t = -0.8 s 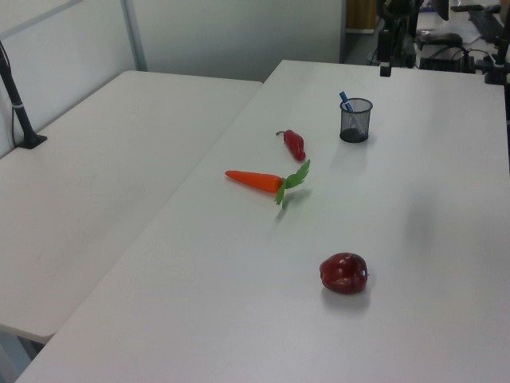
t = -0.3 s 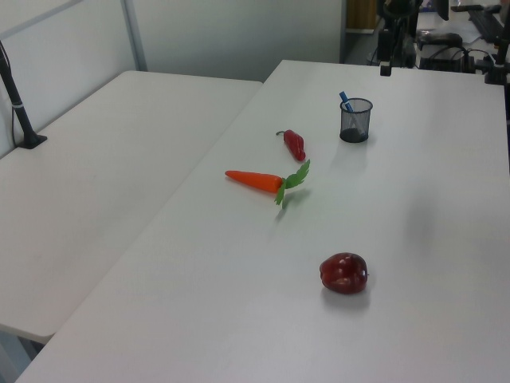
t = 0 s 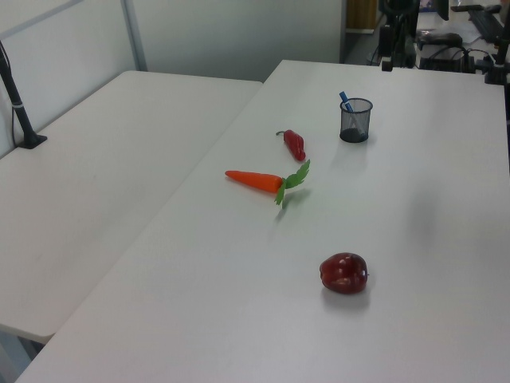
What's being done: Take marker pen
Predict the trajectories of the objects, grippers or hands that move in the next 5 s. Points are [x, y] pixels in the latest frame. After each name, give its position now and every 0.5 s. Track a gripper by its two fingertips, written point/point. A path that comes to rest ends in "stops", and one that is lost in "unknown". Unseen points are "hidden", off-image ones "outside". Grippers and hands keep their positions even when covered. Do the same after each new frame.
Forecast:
blue and white marker pen: [352, 113] [352, 113] [352, 113] [352, 113] [352, 113] [353, 114] [352, 110] [354, 80] [355, 78] [359, 109] [369, 155]
gripper: [398, 53]/[386, 70] [400, 35]/[386, 50] [380, 49]/[363, 62] [361, 72]/[344, 81] [353, 93]/[340, 102] [347, 96]/[340, 101] [344, 93]/[340, 95] [345, 60]/[341, 63] [346, 45]/[342, 48] [338, 90]/[335, 93] [350, 143]/[348, 146]

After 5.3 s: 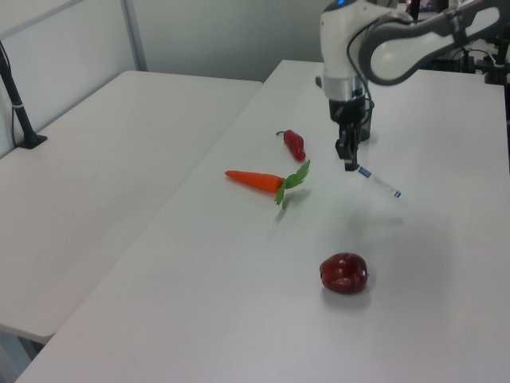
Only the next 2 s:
blue and white marker pen: [375, 179] [365, 203] [362, 208] stops
gripper: [352, 164]/[350, 168] [342, 190]/[340, 194] [343, 179]/[336, 196] [345, 143]/[336, 165] [378, 81]/[368, 101]

